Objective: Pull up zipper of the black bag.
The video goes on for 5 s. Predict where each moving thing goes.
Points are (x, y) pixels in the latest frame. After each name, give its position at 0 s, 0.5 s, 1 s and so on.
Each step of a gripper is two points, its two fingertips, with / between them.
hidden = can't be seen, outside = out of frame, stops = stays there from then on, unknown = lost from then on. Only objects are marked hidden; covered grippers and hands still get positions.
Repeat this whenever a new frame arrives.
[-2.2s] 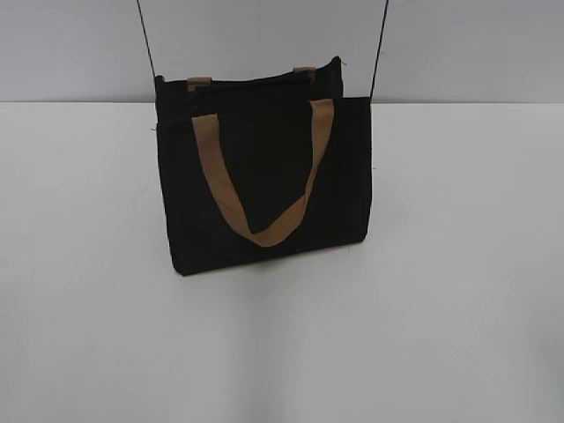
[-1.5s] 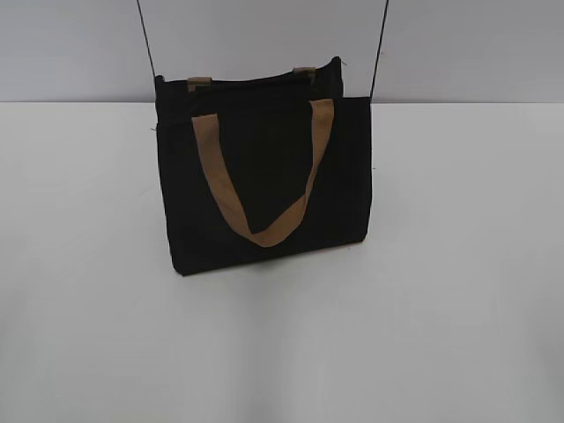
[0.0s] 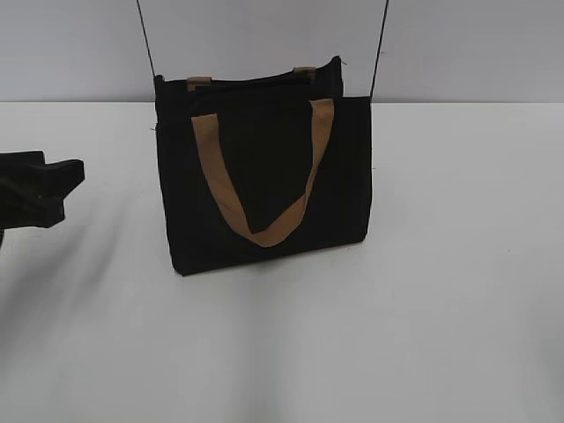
metal zipper pull with ring: hidden hidden hidden hidden hidden hidden hidden (129, 85) (136, 81) (150, 84) (164, 87)
robot's left gripper: (46, 159)/(80, 168) (110, 178)/(132, 189) (149, 184)/(165, 199) (172, 185)/(186, 200) (176, 186)/(188, 197) (181, 188)/(183, 190) (174, 185)/(174, 185) (152, 151)/(153, 151) (126, 101)/(126, 102) (111, 78)/(112, 78) (102, 55)/(103, 55)

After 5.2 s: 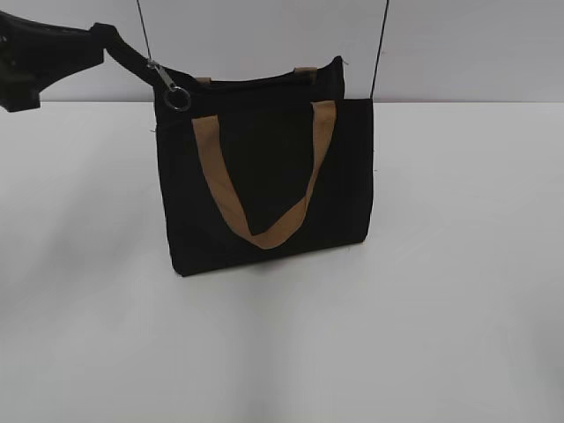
metal zipper pull with ring: (171, 88) (169, 83) (168, 79) (165, 78) (163, 78) (162, 78) (161, 78) (161, 78) (159, 72) (164, 72) (185, 72)
robot's left gripper: (99, 43)/(100, 43) (91, 28)/(92, 28) (94, 33)/(94, 33) (94, 34)/(94, 35) (88, 39)/(88, 40) (83, 38)/(83, 38) (82, 37)/(83, 38) (82, 37)/(83, 38) (82, 38)/(83, 38) (76, 42)/(77, 42) (76, 43)/(77, 43)
robot's right gripper: outside outside outside (407, 100)/(429, 72) (245, 83)/(264, 56) (176, 86)/(194, 58) (165, 106)/(183, 79) (169, 96)/(179, 82) (174, 88)/(174, 88) (179, 83)/(179, 83) (212, 78)/(212, 78)

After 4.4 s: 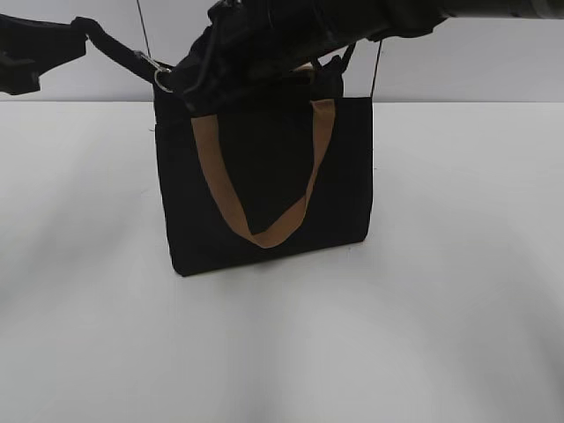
metal zipper pull with ring: (159, 72) (178, 72) (213, 74) (243, 77) (260, 79) (296, 66) (326, 61) (327, 61) (320, 78) (317, 88) (317, 88)
robot's left gripper: (80, 39)/(81, 39) (76, 43)/(77, 43) (76, 43)/(77, 43) (74, 46)/(74, 46) (70, 48)/(71, 49) (69, 49)/(70, 50) (69, 50)/(70, 50) (69, 50)/(70, 50) (69, 50)/(70, 50) (70, 49)/(71, 49) (63, 56)/(87, 70)
robot's right gripper: (174, 86)/(174, 86) (203, 81)/(203, 81) (240, 75)/(240, 75) (265, 85)/(265, 85) (283, 82)/(283, 82) (318, 64)/(318, 64) (344, 61)/(344, 61) (345, 61)/(345, 61) (335, 66)/(354, 59) (333, 67)/(358, 58) (334, 68)/(359, 59)

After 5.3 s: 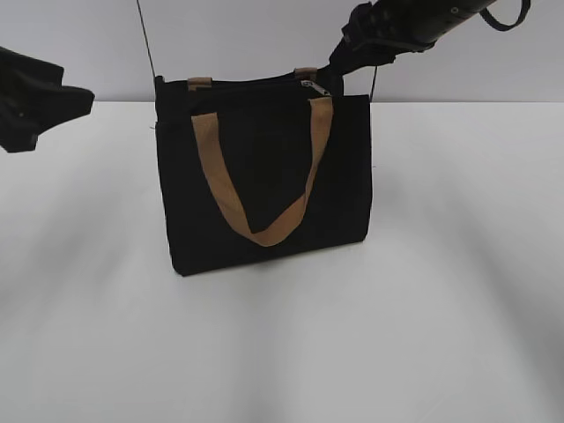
robot's left gripper: (67, 82)/(91, 105) (28, 98)/(59, 112) outside outside outside outside outside outside outside stops
robot's right gripper: (334, 69)/(359, 59) (336, 72)/(361, 62) (345, 46)/(371, 35) (350, 51)/(375, 39) (416, 103)/(448, 93) (537, 120)/outside outside outside stops

